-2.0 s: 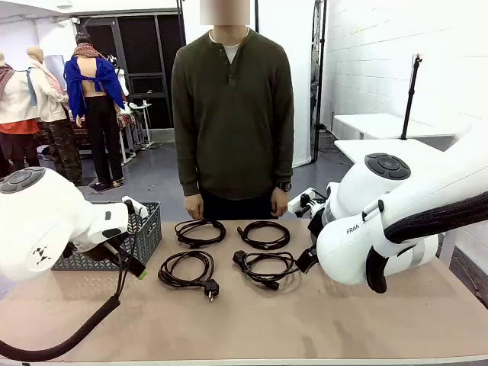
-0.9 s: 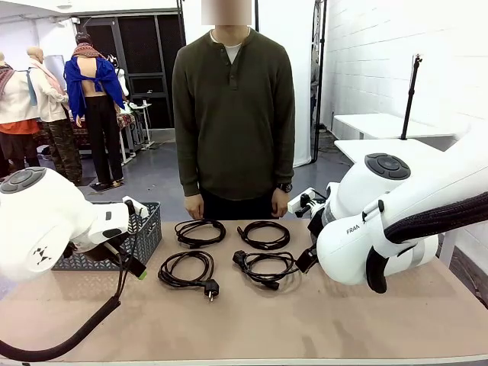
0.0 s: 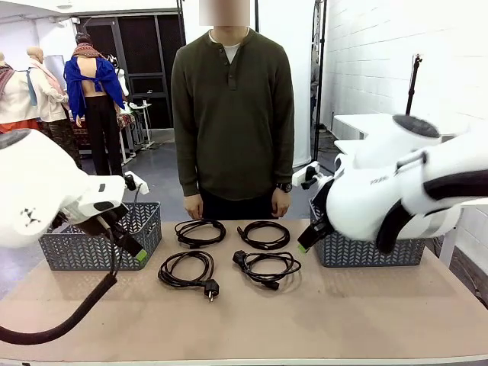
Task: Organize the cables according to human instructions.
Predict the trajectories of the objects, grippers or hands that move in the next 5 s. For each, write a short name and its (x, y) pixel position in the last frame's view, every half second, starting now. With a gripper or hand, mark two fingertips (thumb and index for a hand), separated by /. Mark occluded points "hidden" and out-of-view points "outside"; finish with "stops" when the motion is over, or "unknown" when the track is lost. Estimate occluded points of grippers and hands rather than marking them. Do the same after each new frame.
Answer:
hand on the left: (201, 216)/(196, 219) (201, 216)/(196, 219) (200, 216)/(195, 219) (199, 217)/(194, 220) (194, 217)/(190, 220) (201, 214)/(197, 217) (213, 213)/(210, 216) (210, 212)/(207, 214) (201, 213)/(197, 216) (197, 210)/(193, 213) (197, 209)/(195, 212)
hand on the right: (273, 212)/(277, 217) (273, 212)/(277, 217) (275, 211)/(278, 216) (277, 210)/(280, 216) (320, 191)/(340, 188) (332, 191)/(352, 194) stops
robot's left gripper: (142, 257)/(123, 240) (127, 243)/(116, 225) (115, 239)/(108, 223) stops
robot's right gripper: (326, 232)/(302, 248) (342, 210)/(325, 227) (349, 205)/(334, 220) (351, 204)/(335, 219) (351, 204)/(336, 220) (351, 204)/(336, 220) (351, 204)/(336, 220) (351, 204)/(336, 220) (344, 205)/(327, 222) (307, 212)/(286, 230) (291, 220)/(272, 236)

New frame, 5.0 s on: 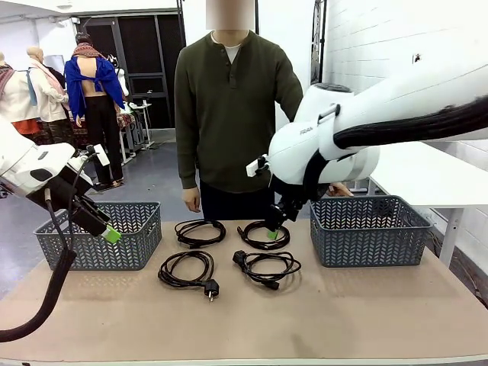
robot's right gripper: (291, 220)/(272, 236) (287, 224)/(267, 239) (286, 224)/(266, 240) (277, 240)/(254, 253) (269, 253)/(246, 266) (267, 258)/(246, 272) (264, 262)/(243, 275) (265, 264)/(245, 277) (265, 265)/(245, 279) (261, 269)/(248, 278) (256, 272)/(252, 274)

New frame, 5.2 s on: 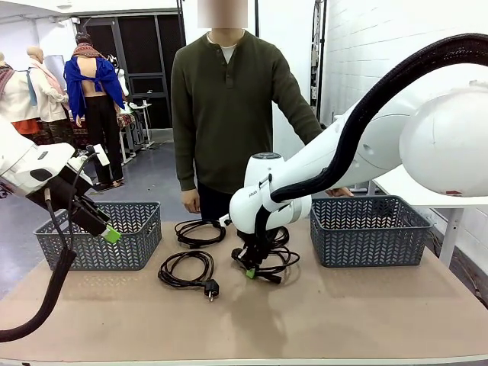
coiled black power cable: (266, 264) (266, 248) (273, 225) (298, 209) (308, 206) (319, 201) (339, 195) (347, 199) (355, 203) (359, 216) (362, 230)
hand on the right: (334, 192)/(353, 196) (334, 191)/(353, 196) (317, 194)/(331, 201) (287, 201)/(292, 207) (278, 204)/(281, 208) (277, 204)/(279, 209) stops
robot's right gripper: (255, 273)/(251, 275) (255, 258)/(251, 261) (268, 234)/(265, 237) (304, 218)/(304, 222) (310, 216)/(310, 220) (316, 213)/(317, 216) (349, 201)/(350, 204) (368, 203)/(369, 206) (360, 211)/(362, 214) (361, 214)/(362, 217) (362, 216)/(364, 221)

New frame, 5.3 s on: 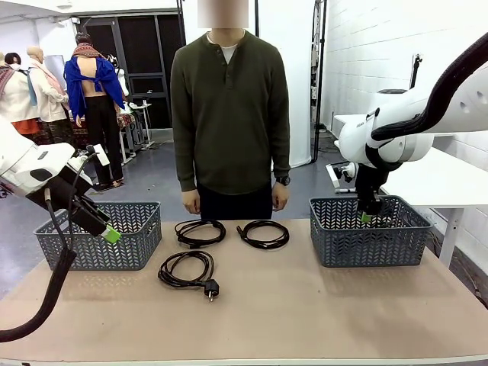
hand on the left: (198, 210)/(194, 213) (197, 210)/(194, 213) (198, 210)/(194, 213) (198, 210)/(194, 213) (199, 210)/(194, 213) (199, 210)/(194, 213) (199, 210)/(194, 213) (198, 210)/(193, 213) (196, 210)/(192, 213) (197, 210)/(192, 213) (168, 202)/(159, 210)
robot's right gripper: (360, 210)/(365, 221) (360, 199)/(366, 216) (361, 199)/(367, 216) (360, 199)/(366, 216) (355, 189)/(353, 206) (333, 194)/(324, 210) (324, 215)/(314, 235) (322, 220)/(312, 241) stops

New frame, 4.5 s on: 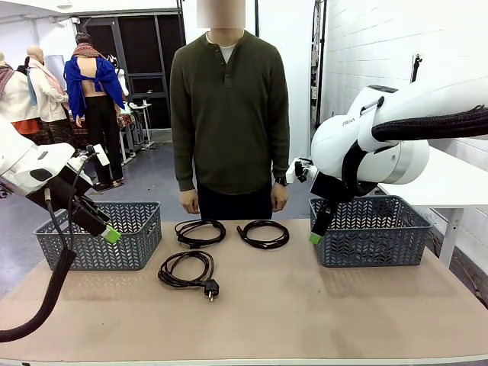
hand on the left: (197, 210)/(192, 213) (168, 202)/(159, 210) (146, 196)/(129, 203) (141, 194)/(123, 201) stops
hand on the right: (273, 207)/(275, 211) (275, 207)/(277, 212) (286, 205)/(287, 211) (297, 205)/(298, 210) (294, 206)/(296, 212) (286, 206)/(288, 211) (277, 205)/(279, 210) (270, 204)/(272, 209) stops
robot's left gripper: (116, 239)/(108, 222) (116, 239)/(108, 222) (116, 239)/(108, 222) (116, 239)/(108, 222) (116, 239)/(108, 222) (121, 243)/(115, 224) (148, 249)/(150, 226) (160, 256)/(166, 232) (161, 256)/(167, 233) (164, 263)/(171, 240) (171, 285)/(178, 262)

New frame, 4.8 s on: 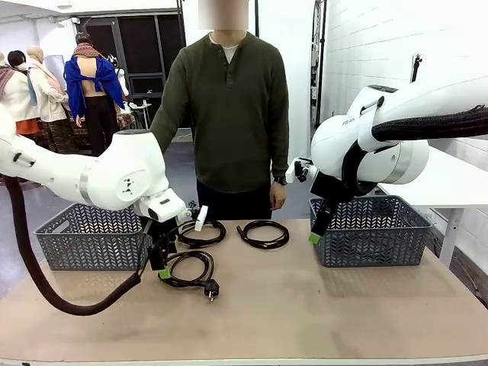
coiled black power cable: (188, 273) (188, 273) (188, 273) (188, 273) (188, 273) (188, 272) (187, 271) (187, 265) (179, 239) (153, 203) (134, 186)
hand on the left: (141, 195)/(124, 201) (140, 196)/(123, 202) (140, 196)/(122, 202) (138, 196)/(121, 203) (137, 197)/(120, 203) (136, 197)/(120, 204) (136, 197)/(120, 204) (137, 197)/(121, 203) (143, 196)/(129, 203) (169, 199)/(160, 206) (196, 207)/(192, 210)
robot's left gripper: (167, 278)/(175, 255) (178, 287)/(183, 265) (181, 286)/(186, 264) (182, 292)/(186, 271) (182, 294)/(186, 273) (184, 294)/(187, 280) (186, 289)/(187, 285) (187, 287)/(188, 284) (182, 257)/(183, 254) (151, 210)/(153, 207) (130, 197)/(132, 194)

